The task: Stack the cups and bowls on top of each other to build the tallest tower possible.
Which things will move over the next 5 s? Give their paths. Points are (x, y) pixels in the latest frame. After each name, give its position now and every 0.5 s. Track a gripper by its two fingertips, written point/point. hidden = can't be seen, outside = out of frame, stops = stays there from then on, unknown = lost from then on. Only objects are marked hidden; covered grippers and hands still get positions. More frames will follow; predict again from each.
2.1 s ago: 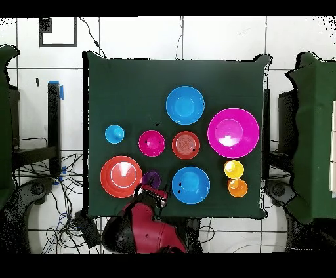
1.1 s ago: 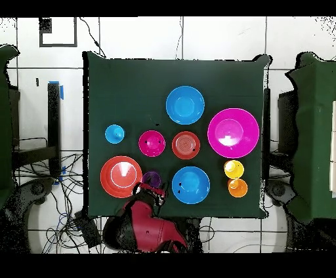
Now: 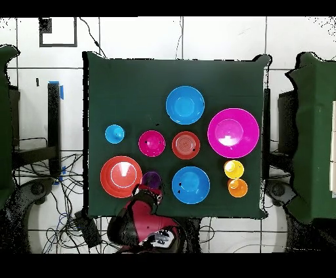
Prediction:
purple cup: (151, 180) (155, 178) (156, 175) (155, 173) (151, 177) (146, 181) (144, 184) (142, 184) (137, 182) (134, 179) (130, 173)
large red bowl: (121, 177) (121, 177) (121, 177) (121, 177) (118, 177) (113, 176) (113, 176) (112, 176) (109, 175) (106, 174) (102, 173)
gripper: (151, 178)/(161, 181) (156, 174)/(166, 177) (158, 168)/(167, 171) (156, 167)/(165, 170) (154, 173)/(162, 177) (154, 185)/(155, 185) (152, 190)/(152, 190) (151, 190)/(152, 190) (144, 186)/(146, 187) (129, 182)/(138, 187) (129, 172)/(137, 177)

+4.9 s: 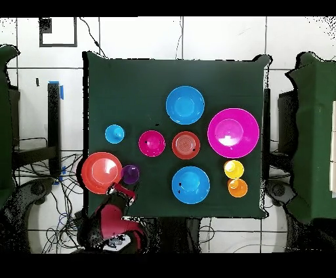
purple cup: (130, 174) (129, 170) (127, 169) (126, 168) (130, 171) (142, 171) (153, 164) (154, 166) (153, 163) (155, 153) (158, 146)
gripper: (128, 175)/(136, 180) (130, 168)/(138, 173) (137, 170)/(137, 170) (136, 168)/(136, 168) (142, 173)/(142, 173) (156, 173)/(156, 173) (167, 163)/(167, 163) (165, 166)/(165, 166) (161, 165)/(161, 165) (165, 154)/(165, 154) (169, 146)/(169, 146)

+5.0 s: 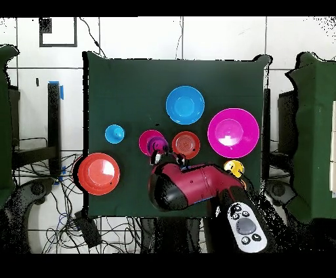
purple cup: (158, 146) (162, 151) (171, 155) (192, 154) (189, 156) (173, 160) (167, 162) (177, 158) (185, 150) (180, 149) (170, 149)
gripper: (169, 146)/(169, 146) (172, 151)/(172, 151) (181, 155)/(181, 155) (200, 156)/(200, 156) (197, 158)/(197, 158) (177, 162)/(177, 162) (174, 163)/(174, 163) (186, 158)/(186, 158) (195, 150)/(195, 150) (187, 150)/(187, 150) (177, 149)/(177, 149)

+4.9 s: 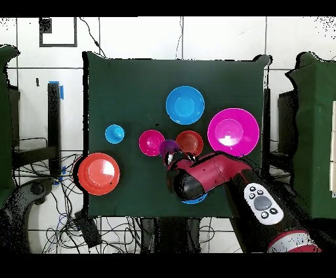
purple cup: (169, 149) (172, 147) (179, 144) (178, 144) (178, 143) (181, 143) (189, 144) (192, 143) (184, 143) stops
gripper: (178, 149)/(178, 149) (180, 147)/(180, 147) (188, 145)/(188, 145) (187, 144)/(187, 144) (187, 144)/(187, 144) (188, 144)/(188, 144) (196, 145)/(196, 145) (199, 144)/(199, 144) (190, 145)/(190, 145) (188, 144)/(188, 144) (189, 142)/(189, 142)

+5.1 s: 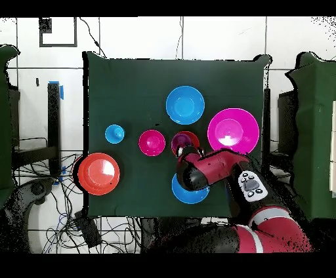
gripper: (189, 142)/(189, 142) (187, 142)/(196, 143) (187, 143)/(196, 144) (188, 143)/(197, 144) (193, 141)/(203, 143) (197, 140)/(208, 143) (194, 138)/(205, 141) (190, 139)/(202, 142) (182, 143)/(193, 145) (180, 144)/(191, 146) (183, 145)/(194, 147)

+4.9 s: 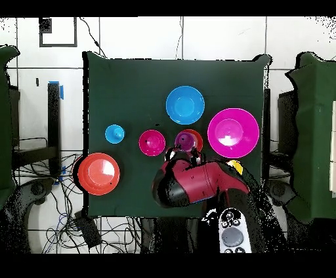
gripper: (183, 145)/(194, 147) (176, 148)/(187, 150) (160, 155)/(170, 157) (160, 159)/(170, 161) (157, 161)/(167, 163) (153, 158)/(163, 160) (149, 153)/(159, 155) (150, 143)/(160, 146) (156, 136)/(165, 140) (163, 134)/(172, 138) (162, 133)/(171, 137)

